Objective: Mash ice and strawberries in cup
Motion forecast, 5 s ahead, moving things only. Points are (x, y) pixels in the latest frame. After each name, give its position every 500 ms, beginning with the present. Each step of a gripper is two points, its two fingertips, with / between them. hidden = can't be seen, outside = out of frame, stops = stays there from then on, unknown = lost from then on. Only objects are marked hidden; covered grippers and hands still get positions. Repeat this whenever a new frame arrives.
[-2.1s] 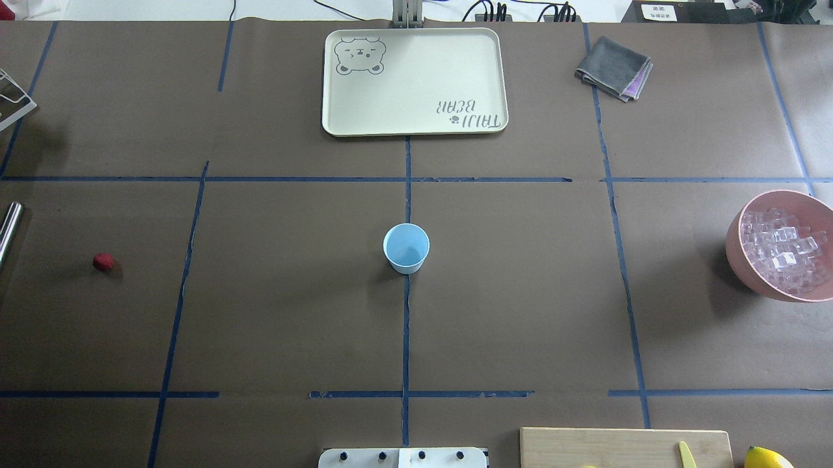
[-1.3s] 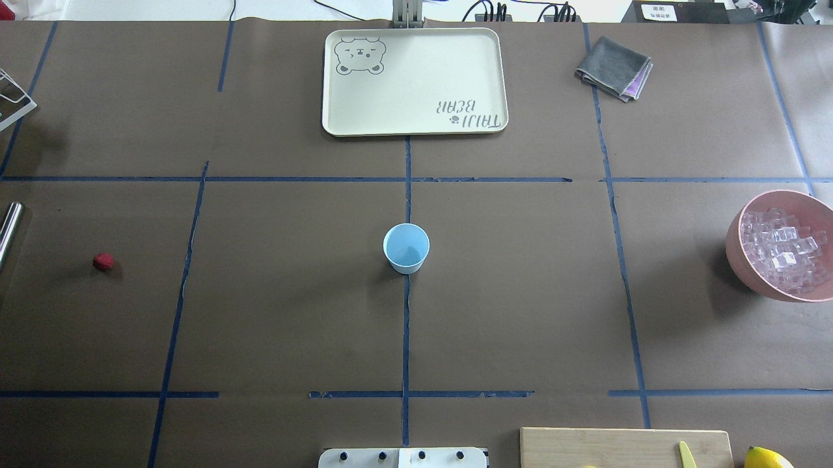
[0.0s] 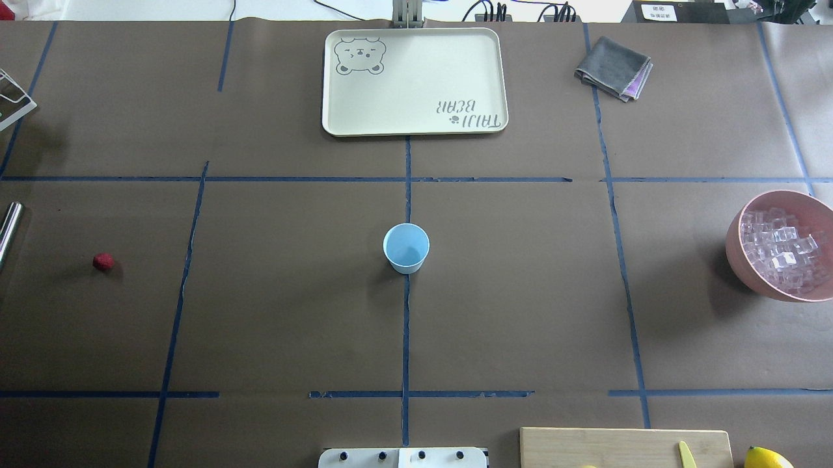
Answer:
clear ice cube: (782, 260) (782, 260) (782, 260) (782, 260) (782, 260) (782, 260) (781, 260) (779, 261) (780, 255) (783, 246) (785, 238)
robot's right gripper: outside outside (799, 209)/outside (784, 236)/outside (773, 249)/(811, 248) (770, 255)/(801, 254) (770, 256)/(801, 255) (768, 259)/(799, 257) (768, 261)/(798, 260) (776, 260)/(788, 259) (791, 244)/(804, 244)

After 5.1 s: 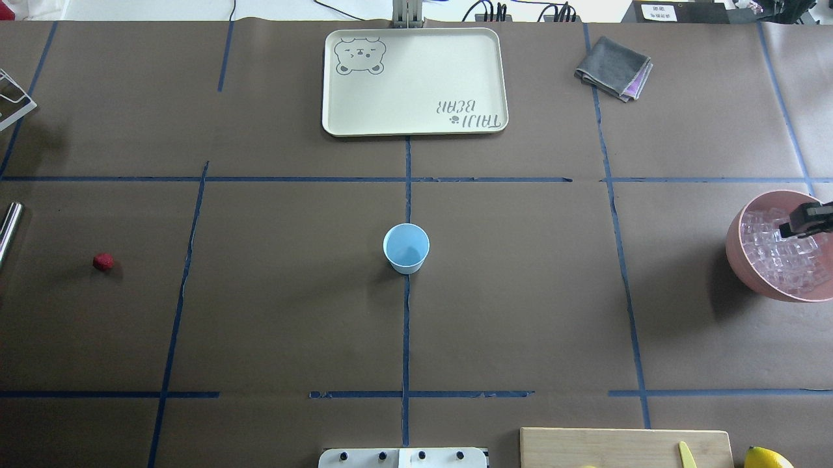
clear ice cube: (786, 235) (679, 190) (514, 212) (428, 236) (407, 244) (404, 245) (403, 246) (409, 256) stops
robot's right gripper: (780, 230)/(793, 230) (668, 181)/(682, 181) (501, 209)/(515, 211) (417, 235)/(430, 237) (402, 240)/(415, 241) (398, 239)/(411, 241) (395, 237)/(411, 240) (388, 236)/(419, 240) (378, 233)/(426, 240) (402, 211)/(457, 221) (559, 190)/(619, 192)

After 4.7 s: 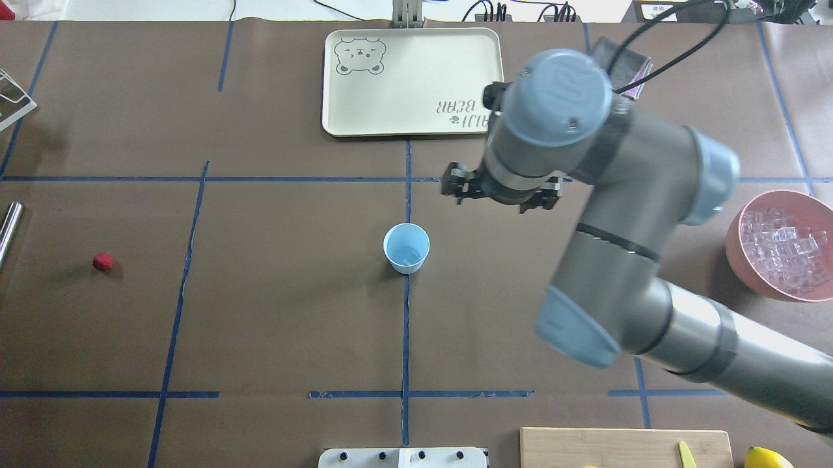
robot's right gripper: (464, 199)/(520, 206) (638, 185)/(700, 183) (754, 200)/(814, 190) (776, 222)/(830, 213) (786, 235)/(831, 227) (789, 240)/(829, 233) (790, 241)/(829, 234) (789, 244)/(828, 237) (789, 246)/(825, 240) (793, 246)/(814, 242) (805, 247)/(818, 245)

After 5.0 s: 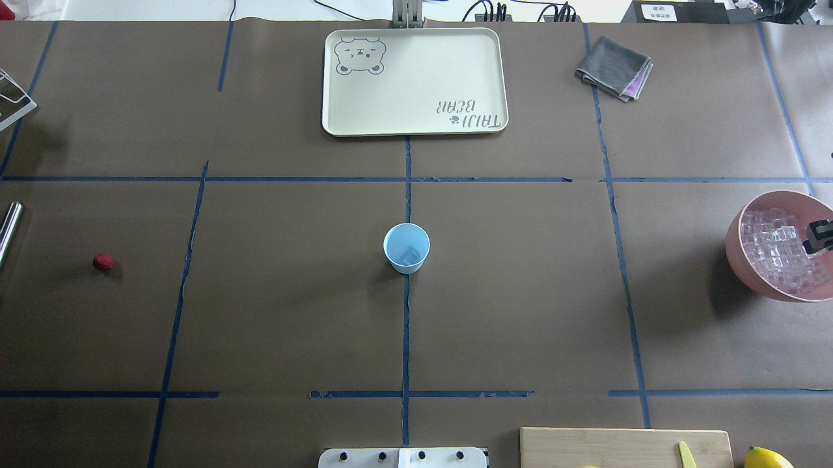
clear ice cube: (811, 252) (792, 223) (660, 195) (506, 204) (407, 216) (395, 227) (398, 233) (400, 240) (401, 250) stops
robot's right gripper: (806, 247)/(819, 245) (793, 224)/(807, 222) (644, 186)/(660, 184) (482, 199)/(496, 200) (396, 216)/(409, 218) (391, 229)/(404, 230) (400, 235)/(412, 236) (391, 234)/(420, 237) (382, 229)/(435, 235) (494, 210)/(553, 217) (659, 210)/(721, 206)

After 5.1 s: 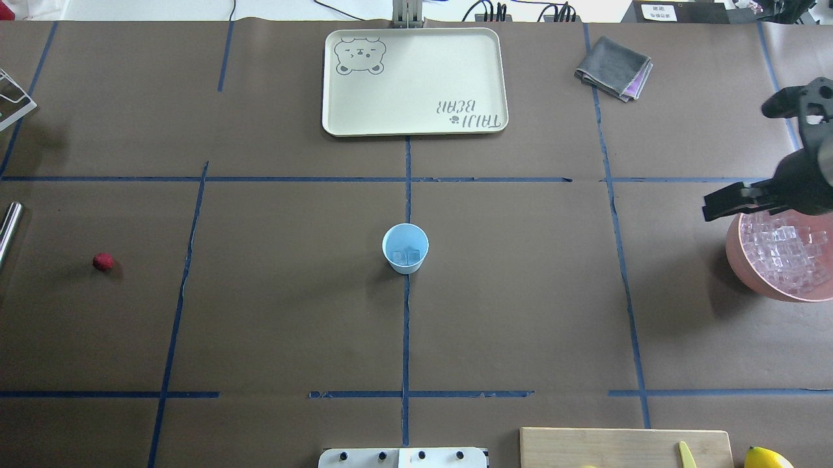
clear ice cube: (782, 234) (782, 234) (782, 234) (782, 234) (782, 234) (780, 234) (782, 234) (791, 233) (796, 228) (721, 206) (557, 200)
robot's right gripper: (704, 214)/(764, 208) (776, 226)/(830, 219) (772, 228)/(824, 224) (766, 226)/(817, 223) (764, 226)/(808, 223) (766, 229)/(797, 227) (765, 231)/(795, 229) (775, 232)/(787, 231) (791, 225)/(804, 224) (712, 184)/(726, 183) (529, 202)/(544, 203)

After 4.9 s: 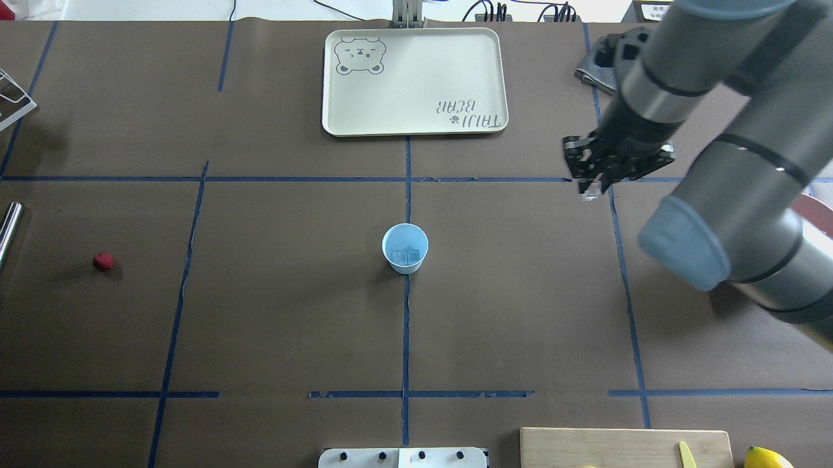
clear ice cube: (591, 191) (464, 226) (408, 242) (404, 243) (404, 244) stops
robot's left gripper: outside outside outside outside outside outside outside outside/(4, 199) (29, 234)/(81, 231) (64, 255)/(112, 252) (74, 258)/(121, 255)
robot's right gripper: (579, 190)/(594, 190) (428, 226)/(442, 228) (402, 240)/(415, 241) (399, 240)/(412, 241) (394, 239)/(416, 241) (380, 232)/(433, 237) (414, 205)/(469, 212) (493, 178)/(549, 184) (551, 147)/(608, 152) (667, 130)/(724, 125) (757, 139)/(814, 127)

